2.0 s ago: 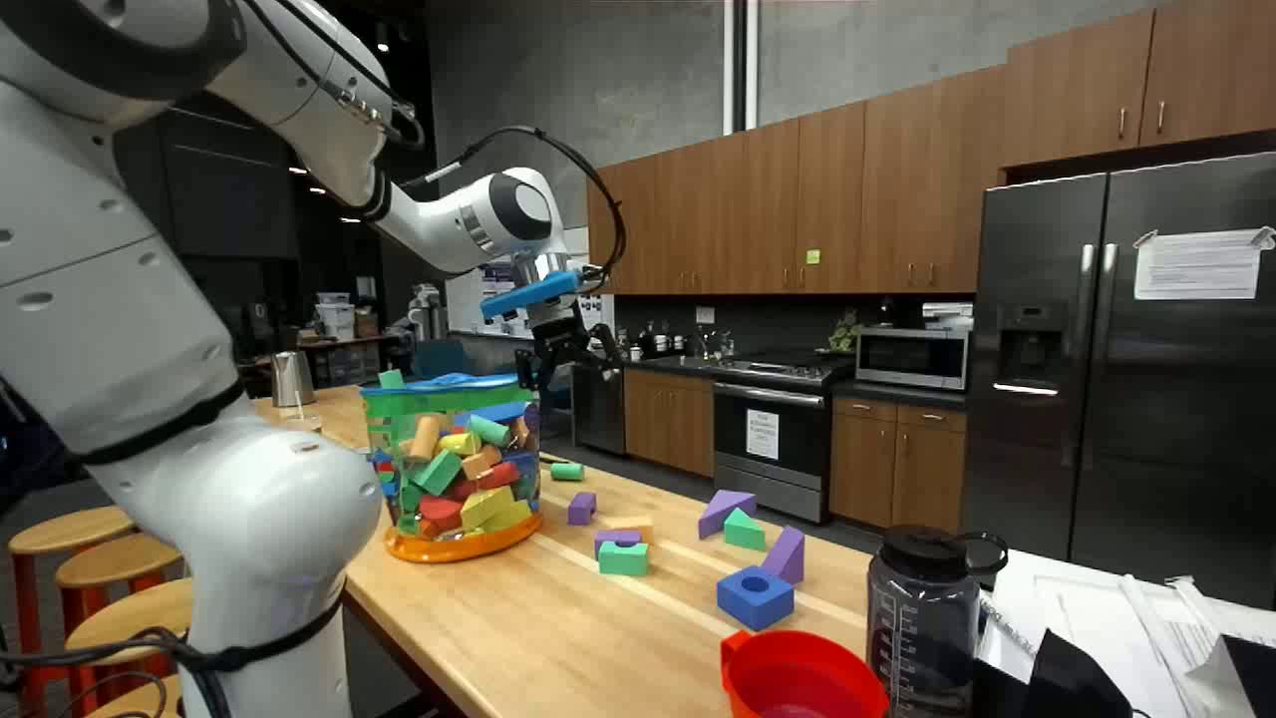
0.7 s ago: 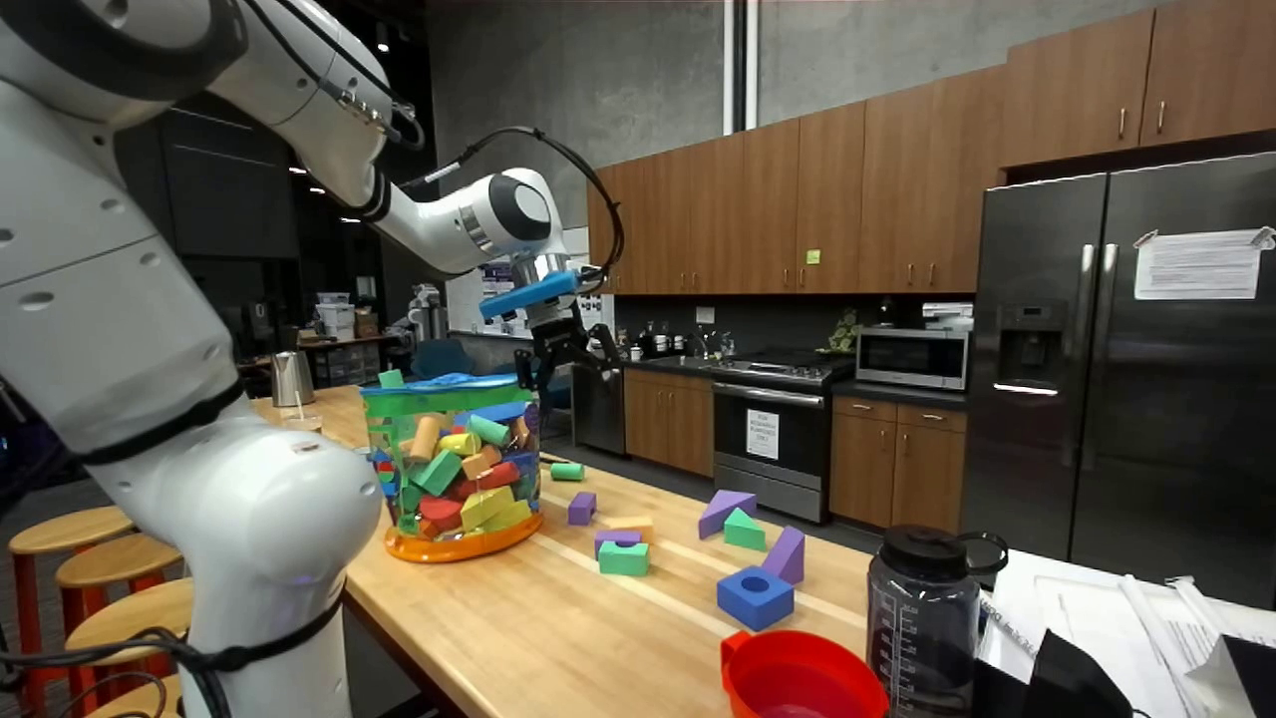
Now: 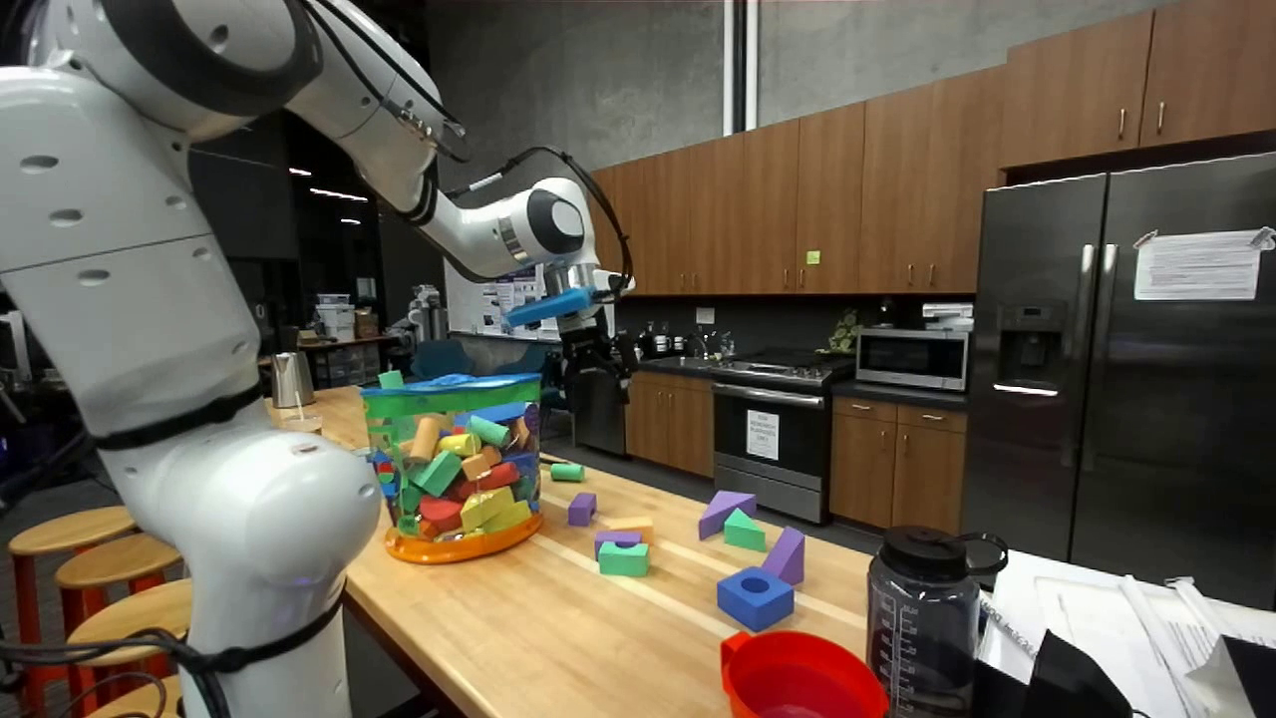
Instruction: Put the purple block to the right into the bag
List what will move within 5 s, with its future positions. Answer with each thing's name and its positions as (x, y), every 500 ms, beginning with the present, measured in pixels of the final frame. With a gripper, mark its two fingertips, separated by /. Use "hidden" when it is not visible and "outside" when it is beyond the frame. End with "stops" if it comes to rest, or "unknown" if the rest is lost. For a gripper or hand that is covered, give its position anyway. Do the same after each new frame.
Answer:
gripper: (623, 406)/(576, 413) (653, 419)/(612, 422) (649, 436)/(610, 434) (592, 462)/(555, 455) (542, 485)/(510, 470) (561, 458)/(529, 446) (609, 442)/(580, 428) (684, 428)/(658, 411) (720, 435)/(695, 418) (713, 439)/(687, 423) (737, 463)/(716, 447)

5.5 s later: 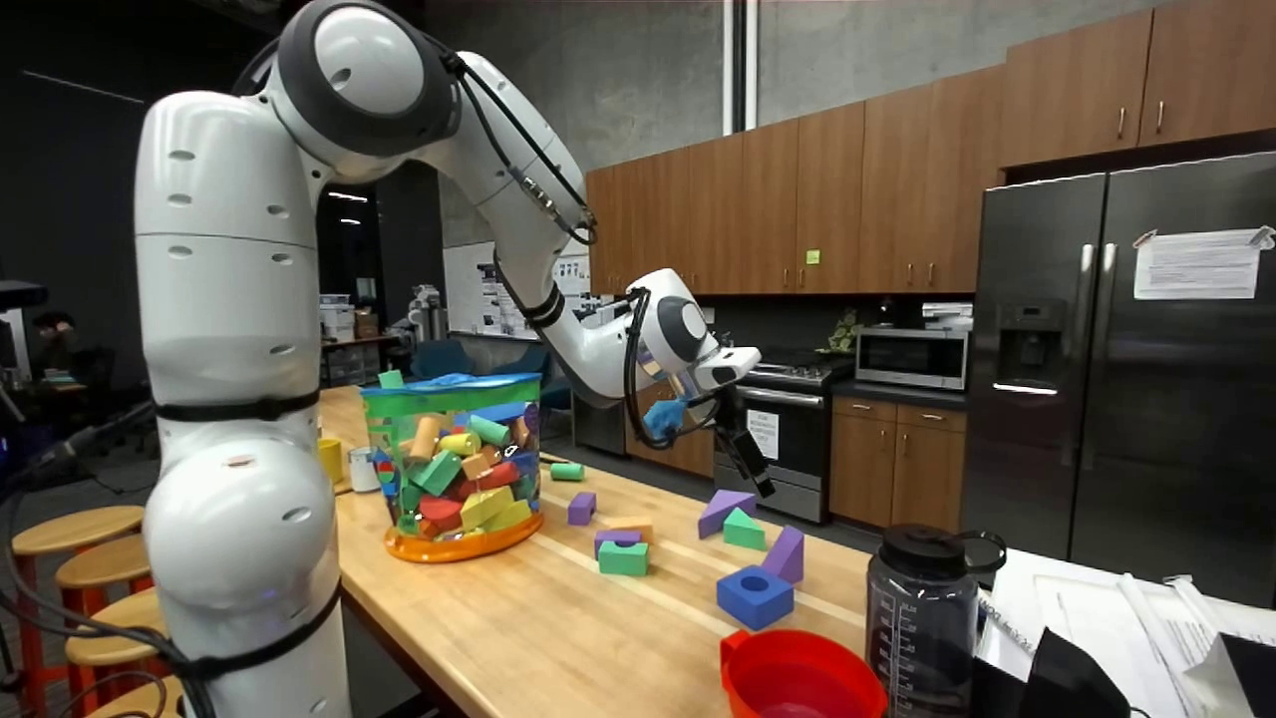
purple triangular block: (786, 556) (786, 556) (786, 556) (786, 556) (786, 556) (784, 558) (781, 561) (776, 561) (769, 550) (761, 519) (730, 452)
gripper: (769, 494)/(750, 478) (778, 520)/(761, 504) (780, 521)/(762, 501) (799, 521)/(781, 501) (803, 538)/(785, 516) (810, 545)/(792, 523) (804, 554)/(787, 532) (803, 560)/(791, 544) (802, 555)/(797, 549) (794, 526)/(790, 521) (761, 435)/(756, 430)

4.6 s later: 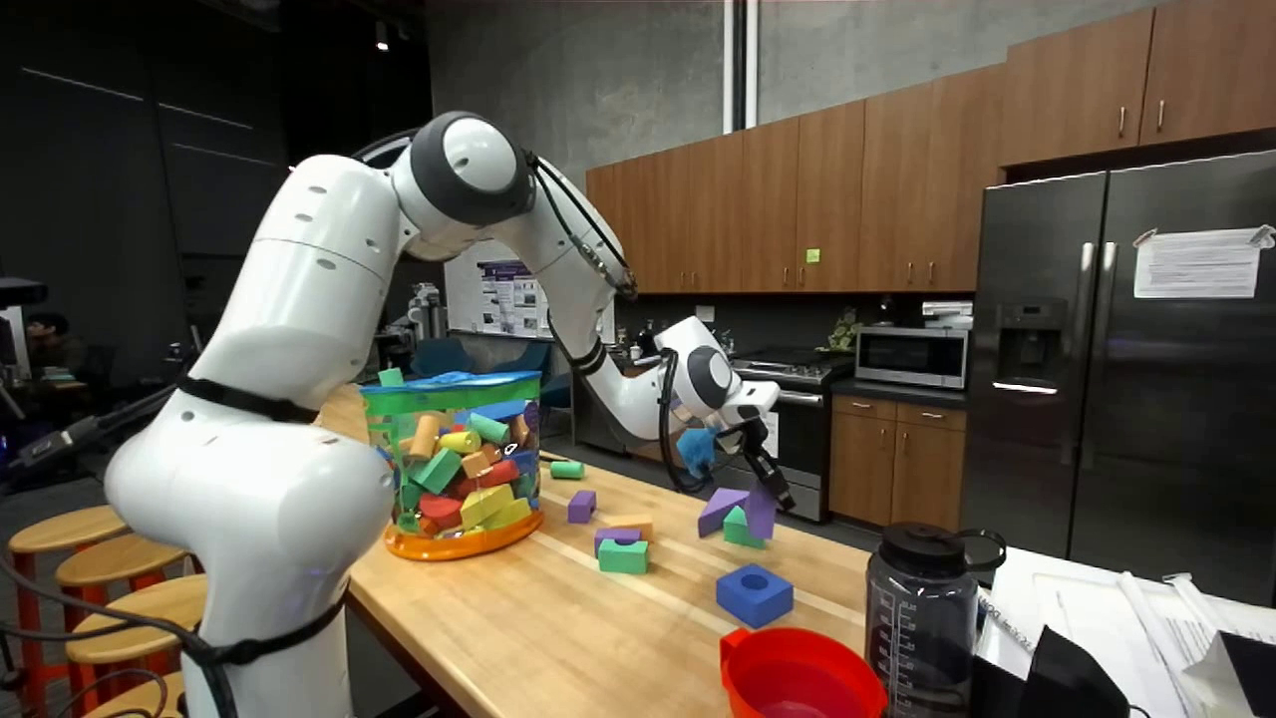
purple triangular block: (760, 513) (720, 440) (662, 395) (584, 374) (532, 367) hidden hidden hidden hidden hidden hidden
gripper: (790, 509)/(786, 505) (751, 423)/(746, 418) (688, 383)/(683, 378) (614, 360)/(608, 354) (553, 329)/(546, 322) (521, 329)/(515, 321) (483, 346)/(476, 339) (457, 340)/(449, 333) (423, 324)/(415, 317) (424, 322)/(400, 302) (478, 307)/(445, 277)

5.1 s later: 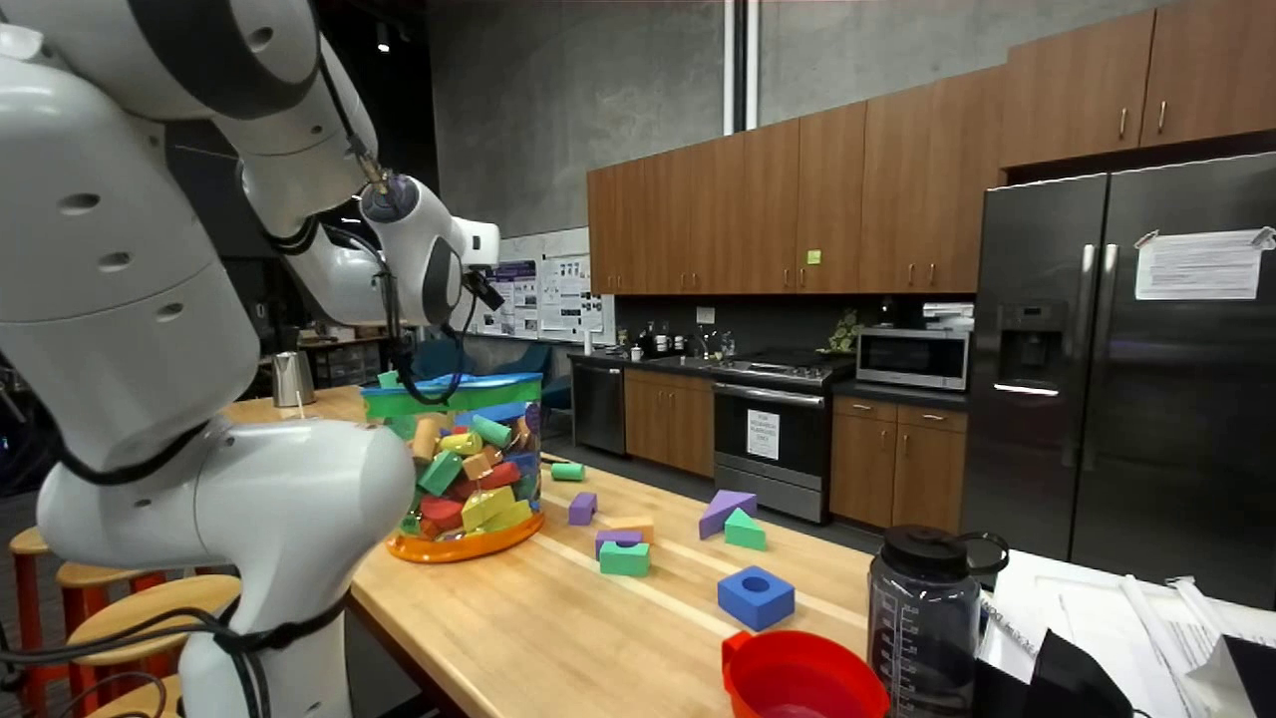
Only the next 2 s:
gripper: (492, 303)/(460, 272) (610, 288)/(580, 260) (711, 336)/(682, 313) (734, 382)/(705, 359) (733, 382)/(704, 359)

